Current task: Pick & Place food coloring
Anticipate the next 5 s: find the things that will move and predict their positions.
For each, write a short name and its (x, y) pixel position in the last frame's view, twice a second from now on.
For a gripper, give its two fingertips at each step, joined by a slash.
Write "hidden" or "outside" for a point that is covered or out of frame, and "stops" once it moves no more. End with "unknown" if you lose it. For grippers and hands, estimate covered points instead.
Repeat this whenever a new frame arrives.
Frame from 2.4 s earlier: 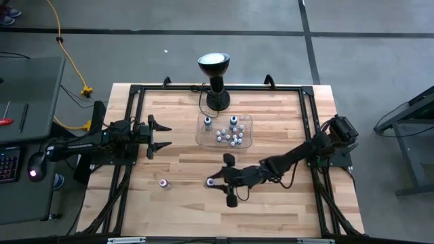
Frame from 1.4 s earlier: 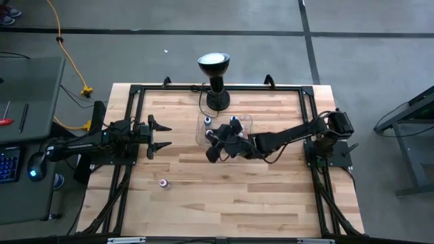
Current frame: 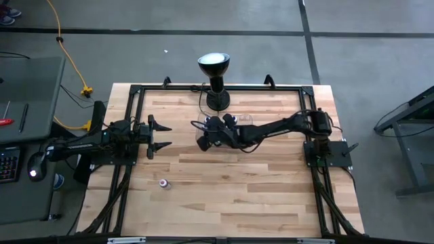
robot's right gripper: (202, 128)/(206, 125) (203, 129)/(207, 126) (203, 130)/(208, 126) (204, 127)/(210, 121) (204, 135)/(209, 126) (205, 161)/(207, 150) (182, 165)/(183, 152) (158, 174)/(159, 161) (146, 181)/(147, 168) (149, 183)/(150, 170) (158, 188)/(158, 176)

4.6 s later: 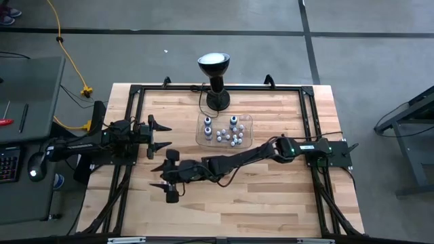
robot's right gripper: (151, 184)/(151, 172) (159, 188)/(160, 176) (161, 185)/(163, 173) (161, 192)/(163, 176) (161, 191)/(163, 176) (160, 191)/(162, 175) (160, 188)/(162, 174) (160, 191)/(161, 178) (161, 189)/(161, 178) (161, 187)/(162, 180) (161, 185)/(161, 180)

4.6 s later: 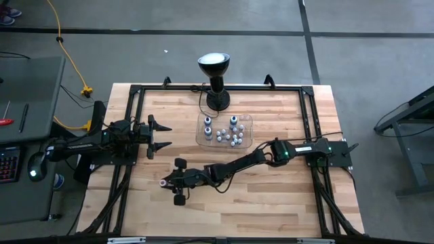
pink food coloring bottle: (164, 184) (164, 178) (169, 166) hidden hidden hidden (224, 134) (224, 133) (224, 132) (224, 132) hidden
robot's right gripper: (162, 187)/(162, 181) (160, 183)/(161, 178) (165, 168)/(167, 162) (197, 135)/(200, 132) (215, 126)/(219, 124) (226, 128)/(231, 126) (222, 133)/(226, 130) stops

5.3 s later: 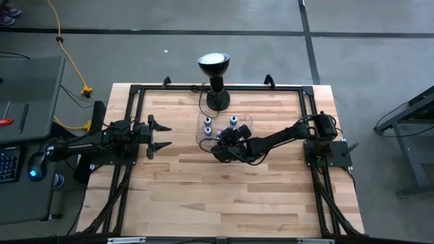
robot's right gripper: (219, 135)/(225, 131) (218, 136)/(226, 131) (220, 133)/(228, 127) (222, 125)/(230, 118) (245, 116)/(250, 110) (253, 118)/(253, 118) (250, 114)/(250, 114) (258, 114)/(258, 114) (285, 121)/(285, 121) (276, 137)/(276, 137) (273, 141)/(273, 141)

